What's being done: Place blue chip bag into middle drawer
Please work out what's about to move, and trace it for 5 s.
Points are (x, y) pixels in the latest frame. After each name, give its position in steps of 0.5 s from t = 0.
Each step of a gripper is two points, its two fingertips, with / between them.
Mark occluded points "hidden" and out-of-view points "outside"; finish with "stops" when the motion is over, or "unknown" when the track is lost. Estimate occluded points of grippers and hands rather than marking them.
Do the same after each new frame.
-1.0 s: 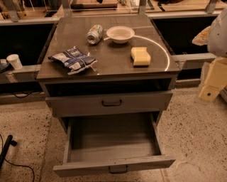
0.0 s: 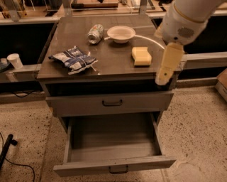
blue chip bag: (73, 60) (73, 60) (73, 60) (73, 60) (73, 60) (73, 60) (73, 60) (73, 60) (72, 59) (78, 63) (83, 75)
robot gripper with yellow fingers: (161, 84)/(155, 34) (126, 77)/(121, 32) (110, 77)/(102, 36) (108, 76)/(100, 35) (99, 74)/(90, 33) (92, 74)/(85, 40) (85, 74)/(80, 47) (80, 73)/(77, 54) (78, 69)/(77, 60) (85, 67)/(84, 60) (92, 82)/(91, 75)

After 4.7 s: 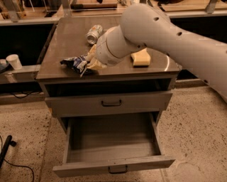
blue chip bag: (79, 65) (85, 80) (87, 111) (89, 120) (91, 128) (100, 127) (107, 126) (106, 123) (108, 124) (111, 127) (111, 128)
robot gripper with yellow fingers: (87, 67)/(86, 59) (95, 90)/(94, 83) (98, 111)/(96, 104) (100, 118)/(97, 111) (101, 125)/(99, 118) (109, 125)/(108, 120) (115, 127)/(114, 121) (114, 125)/(113, 119) (116, 126)/(115, 120) (118, 129)/(117, 123) (118, 130)/(117, 124)

